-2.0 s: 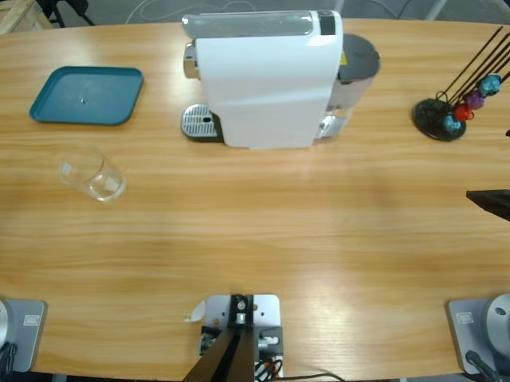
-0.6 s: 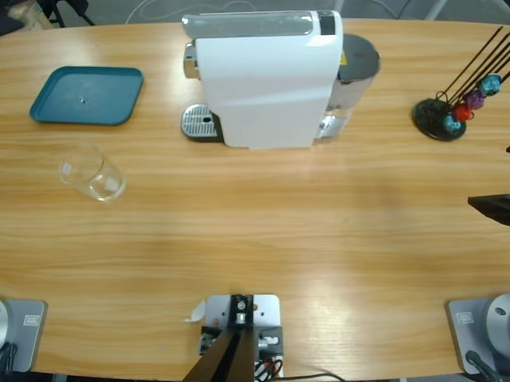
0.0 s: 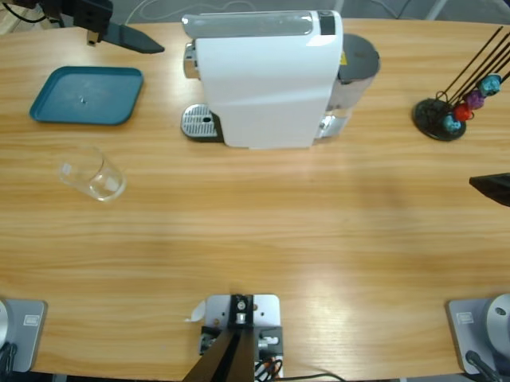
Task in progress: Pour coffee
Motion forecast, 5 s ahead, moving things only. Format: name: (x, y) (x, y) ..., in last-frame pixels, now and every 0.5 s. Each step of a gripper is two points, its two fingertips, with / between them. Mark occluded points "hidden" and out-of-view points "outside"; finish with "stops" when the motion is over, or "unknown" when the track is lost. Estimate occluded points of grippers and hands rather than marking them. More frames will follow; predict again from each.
silver coffee machine lever: (247, 25) (247, 25) (248, 23) (273, 15) (308, 6) stops
robot's left gripper: (148, 35)/outside (178, 21)/(184, 9) (182, 12)/(182, 12) outside outside (68, 63)/(110, 124) (64, 62)/(107, 120) (65, 66)/(108, 123) (65, 79)/(107, 133) (57, 84)/(98, 139) (31, 93)/(72, 149)
robot's right gripper: (500, 187)/outside (486, 189)/outside (485, 189)/outside (483, 181)/outside outside (488, 99)/outside (486, 98)/outside (497, 93)/(500, 93) (496, 94)/(496, 94) outside (489, 58)/(489, 58)

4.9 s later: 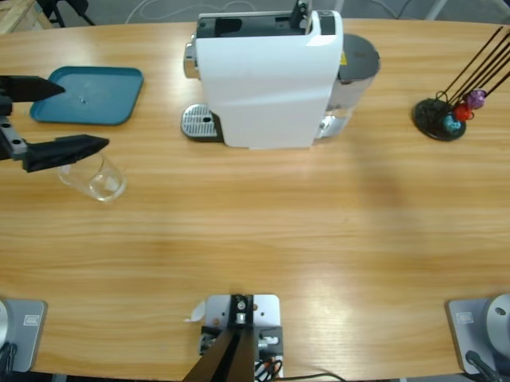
blue coffee capsule: hidden hidden (196, 7) (219, 10) (228, 14) (223, 13) (224, 19) hidden hidden hidden hidden
robot's left gripper: (39, 92)/(80, 147) (8, 97)/(47, 154) (5, 95)/(45, 151) (7, 97)/(45, 153) (11, 103)/(48, 159) (14, 110)/(51, 165) (14, 109)/(51, 165) (11, 101)/(49, 153) (7, 98)/(43, 146) outside/(18, 118) outside/(19, 120)
robot's right gripper: outside outside outside (230, 11)/(230, 11) (241, 12)/(241, 12) (237, 10)/(237, 10) (232, 40)/outside (235, 3)/(235, 3) outside outside outside

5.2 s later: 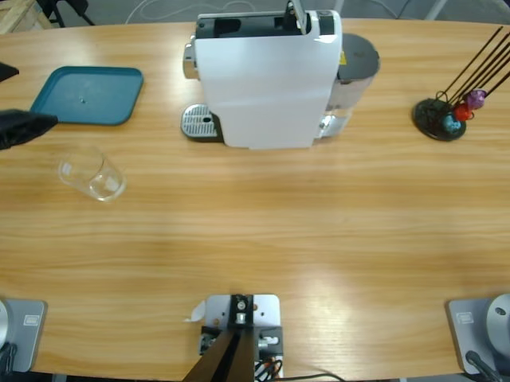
silver coffee machine lever: (298, 5) (278, 7) (246, 20) (247, 25) stops
clear glass cup: (92, 174) (92, 174) (92, 174) (92, 174) (92, 174) (92, 174) (92, 174) (92, 174) (92, 174) (98, 156) (106, 133)
robot's left gripper: outside/(20, 130) outside/(17, 143) outside/(16, 145) outside/(17, 146) outside/(19, 137) (6, 144)/(60, 158) (31, 170)/(82, 175) (53, 174)/(103, 180) (57, 169)/(107, 173) (80, 169)/(85, 169) (81, 150)/(81, 150)
robot's right gripper: outside outside (201, 9)/(201, 9) (218, 19)/(218, 19) (259, 15)/outside (361, 179)/(404, 117) (363, 185)/(407, 129) (357, 180)/(401, 125) (355, 180)/(400, 126) (354, 177)/(399, 123) (392, 172)/(437, 107)

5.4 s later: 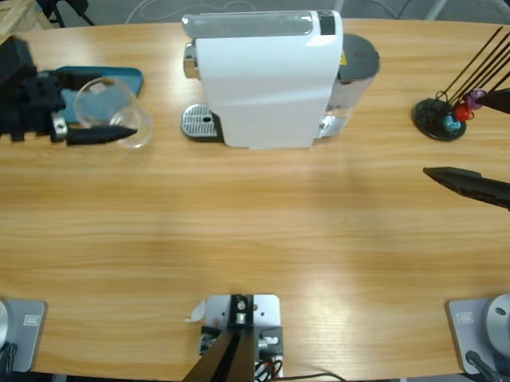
clear glass cup: (112, 112) (140, 108) (167, 104) (189, 101) (190, 105) stops
robot's left gripper: (107, 107)/(107, 107) (159, 92)/(159, 92) (183, 87)/(183, 87) (186, 89)/(186, 89) (185, 75)/(196, 114) (184, 74)/(195, 113) (106, 85)/(130, 123) (62, 152)/(84, 197) (54, 125)/(85, 164) (63, 122)/(94, 158) (63, 122)/(94, 158)
robot's right gripper: (449, 175)/(501, 104) (439, 178)/(490, 111) (428, 177)/(479, 113) (426, 175)/(477, 111) (424, 176)/(475, 112) (422, 176)/(473, 113) (414, 136)/(464, 81) outside outside outside outside

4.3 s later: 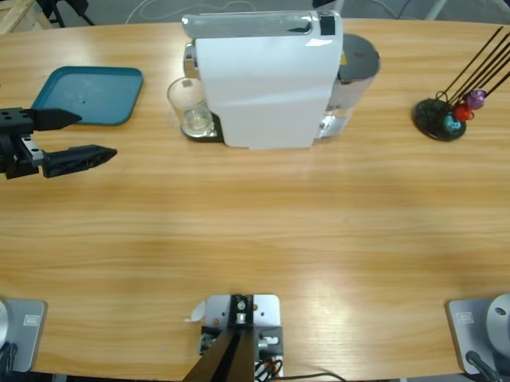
robot's left gripper: (62, 121)/(94, 157) (63, 122)/(94, 158) (63, 122)/(95, 158) (63, 123)/(95, 159) (63, 123)/(95, 158) (64, 122)/(96, 158) (63, 124)/(96, 159) (59, 121)/(94, 155) (60, 111)/(95, 146) (74, 119)/(107, 157) (67, 113)/(100, 152)
robot's right gripper: outside outside outside (318, 12)/outside outside (328, 1)/outside outside (460, 96)/(508, 43) (432, 159)/(476, 112) (433, 162)/(477, 116) (429, 165)/(472, 118)

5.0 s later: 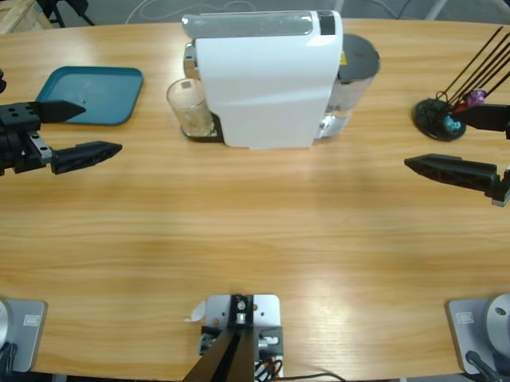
robot's left gripper: (67, 113)/(100, 152) (67, 104)/(101, 148) (71, 101)/(105, 143) (71, 102)/(105, 142) (71, 102)/(105, 142) (71, 99)/(105, 139) (69, 99)/(105, 137) (96, 66)/(122, 107) (134, 56)/(151, 92) (160, 73)/(174, 107) (171, 80)/(185, 113)
robot's right gripper: (429, 165)/(472, 118) (430, 163)/(474, 117) (429, 160)/(473, 114) (428, 165)/(472, 119) (428, 165)/(472, 119) (428, 165)/(471, 119) (427, 166)/(471, 119) (421, 173)/(463, 123) (419, 170)/(461, 120) (415, 171)/(457, 122) (409, 173)/(451, 125)

